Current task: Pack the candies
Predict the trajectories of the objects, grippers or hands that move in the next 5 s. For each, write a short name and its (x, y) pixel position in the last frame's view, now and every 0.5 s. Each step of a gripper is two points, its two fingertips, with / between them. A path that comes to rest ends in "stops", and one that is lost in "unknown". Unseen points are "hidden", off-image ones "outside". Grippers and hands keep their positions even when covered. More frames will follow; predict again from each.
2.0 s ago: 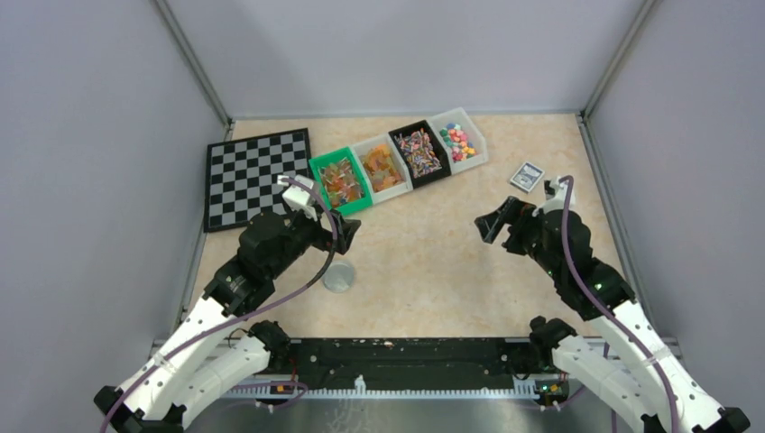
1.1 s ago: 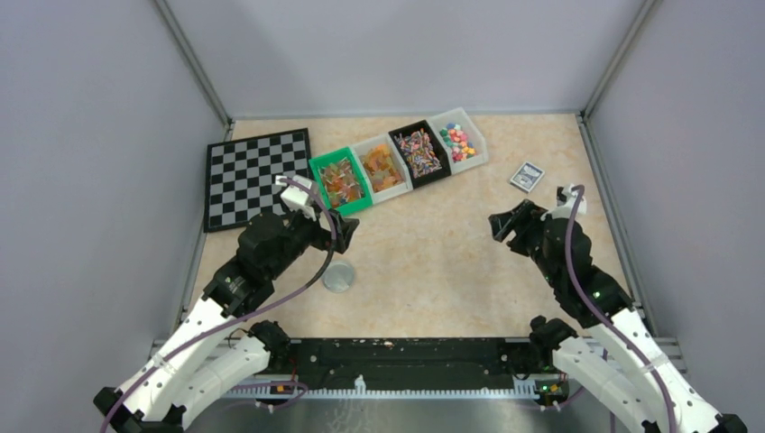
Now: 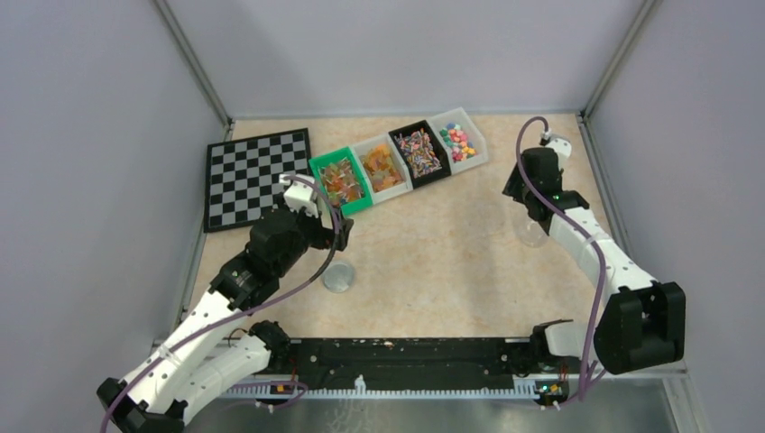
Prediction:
clear plastic jar: (532, 230) (532, 230) (501, 230) (481, 231) (481, 230) (480, 230) (480, 230) (480, 230) (480, 230) (480, 230) hidden
translucent plastic scoop: hidden hidden hidden hidden (276, 248) (276, 248) (279, 246) (289, 246) (293, 248) (299, 233) (326, 201)
robot's left gripper: (317, 212)/(351, 220) (318, 212)/(351, 221) (318, 212)/(351, 221) (317, 214)/(351, 221) (291, 220)/(323, 209) (270, 253)/(276, 227) (289, 262)/(284, 239) (289, 258)/(283, 238) (286, 256)/(285, 252) (281, 237)/(281, 235) (327, 190)/(327, 187)
robot's right gripper: (513, 185)/(530, 191) (516, 218)/(532, 225) (497, 218)/(502, 219) (461, 220)/(469, 222) (454, 212)/(478, 216) (458, 212)/(482, 212) (462, 215)/(485, 214) (462, 216)/(485, 215) (463, 217)/(486, 216) (459, 217)/(479, 217) (420, 230)/(433, 224)

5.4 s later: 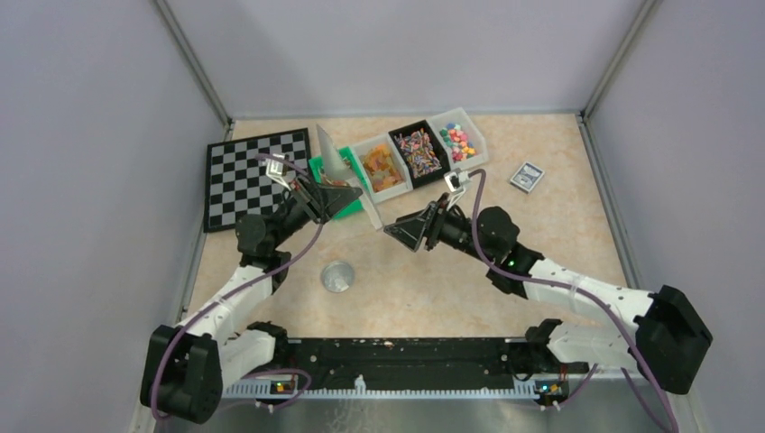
translucent plastic scoop: (348, 175) (360, 195) (373, 219) (382, 242) (387, 247) (385, 230) (365, 208) (353, 198) (356, 210) (360, 229) (359, 231)
robot's left gripper: (361, 187)/(361, 187) (364, 198)/(363, 199) (381, 236)/(380, 237) (385, 263)/(384, 264) (393, 268)/(391, 269) (396, 251)/(395, 252) (374, 216)/(374, 218) (373, 213)/(373, 215) (372, 217)/(376, 231) (376, 223)/(381, 238) (374, 221)/(376, 229)
robot's right gripper: (385, 227)/(396, 219) (372, 230)/(382, 221) (406, 211)/(420, 191) (393, 207)/(400, 195) (395, 202)/(395, 201) (395, 211)/(402, 199) (390, 247)/(395, 227) (377, 245)/(378, 241) (396, 252)/(397, 246) (402, 273)/(404, 266) (403, 267)/(406, 254)

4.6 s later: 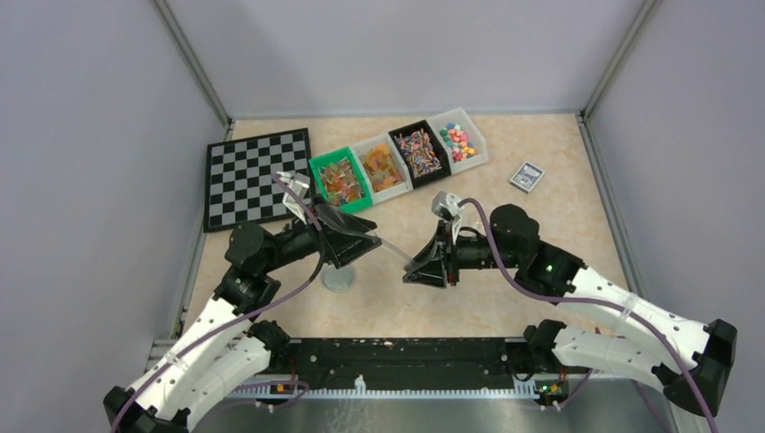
translucent plastic scoop: (361, 232) (359, 231) (351, 224) (341, 222) (333, 221) (334, 222) (336, 224) (342, 216) (361, 194) (388, 181) (387, 182)
robot's left gripper: (377, 225)/(381, 238) (374, 221)/(375, 227) (368, 212)/(368, 217) (346, 209)/(344, 211) (341, 205)/(338, 204) (343, 205)/(342, 206) (345, 209)/(344, 211) (345, 209)/(345, 212) (344, 211)/(356, 210) (326, 199)/(353, 194) (308, 199)/(325, 184)
robot's right gripper: (403, 273)/(405, 267) (401, 263)/(406, 246) (381, 249)/(385, 233) (373, 225)/(377, 209) (359, 218)/(363, 209) (358, 225)/(361, 215) (363, 226)/(365, 217) (363, 226)/(364, 222) (390, 204)/(393, 199) (409, 187)/(416, 184) (392, 187)/(399, 182)

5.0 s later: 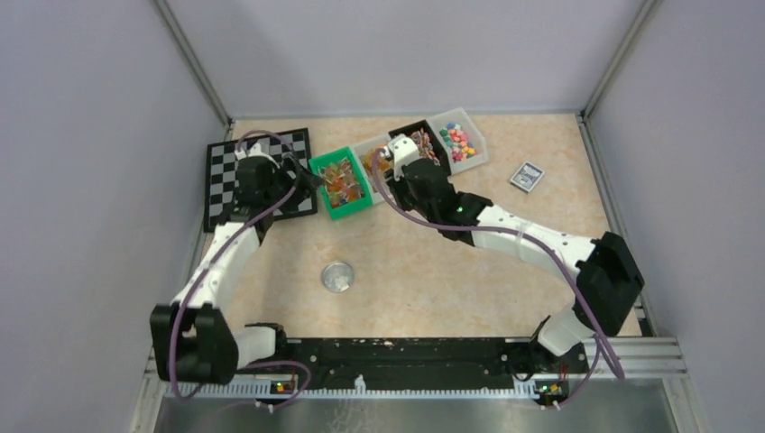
robot's left gripper: (305, 196)/(322, 181) (316, 185)/(326, 177) (320, 190)/(328, 184) stops
robot's right gripper: (393, 187)/(400, 182) (395, 186)/(402, 182) (397, 185)/(403, 181) (396, 177)/(403, 173) (394, 178)/(400, 174) (389, 174)/(396, 170) (391, 171)/(396, 166) (385, 170)/(391, 165) (392, 191)/(399, 187) stops

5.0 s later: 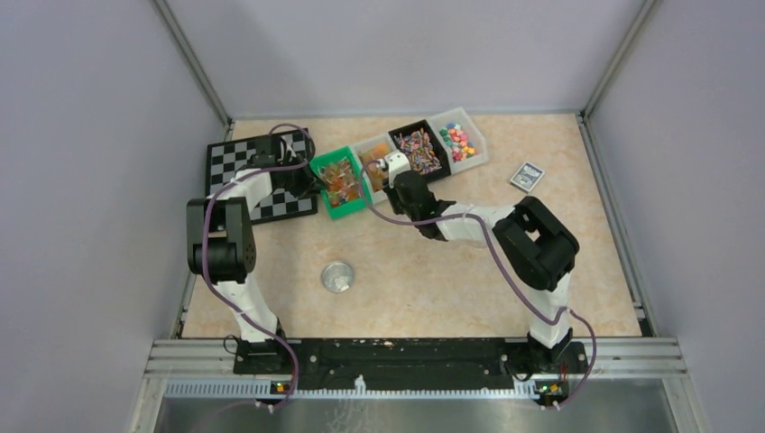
translucent plastic scoop: (382, 170) (389, 165) (396, 160) (435, 170) (481, 216) (492, 236) (493, 240) (493, 237) (490, 236) (489, 236) (470, 223)
robot's right gripper: (391, 194)/(397, 191) (392, 187)/(399, 184) (401, 175)/(408, 172) (451, 189)/(460, 186) (491, 237)/(500, 237) (497, 256)/(506, 256) (499, 262)/(508, 263) (497, 257)/(506, 257) (496, 255)/(504, 255) (494, 257)/(503, 256) (480, 238)/(488, 235)

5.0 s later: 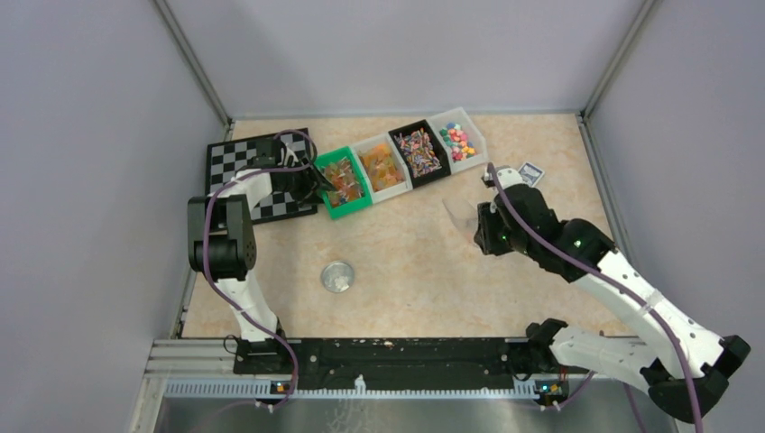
translucent plastic scoop: (469, 222) (424, 190) (397, 168) (393, 166) (392, 165) (388, 170) (387, 174) (386, 171) (392, 163) (413, 163) (449, 177)
robot's right gripper: (478, 236)/(487, 234) (431, 202)/(439, 199) (404, 181)/(411, 179) (402, 184)/(409, 181) (400, 179)/(407, 176) (395, 186)/(402, 184) (391, 191)/(397, 189) (393, 193)/(399, 191) (396, 183)/(403, 181) (419, 186)/(427, 184) (461, 219)/(469, 217)

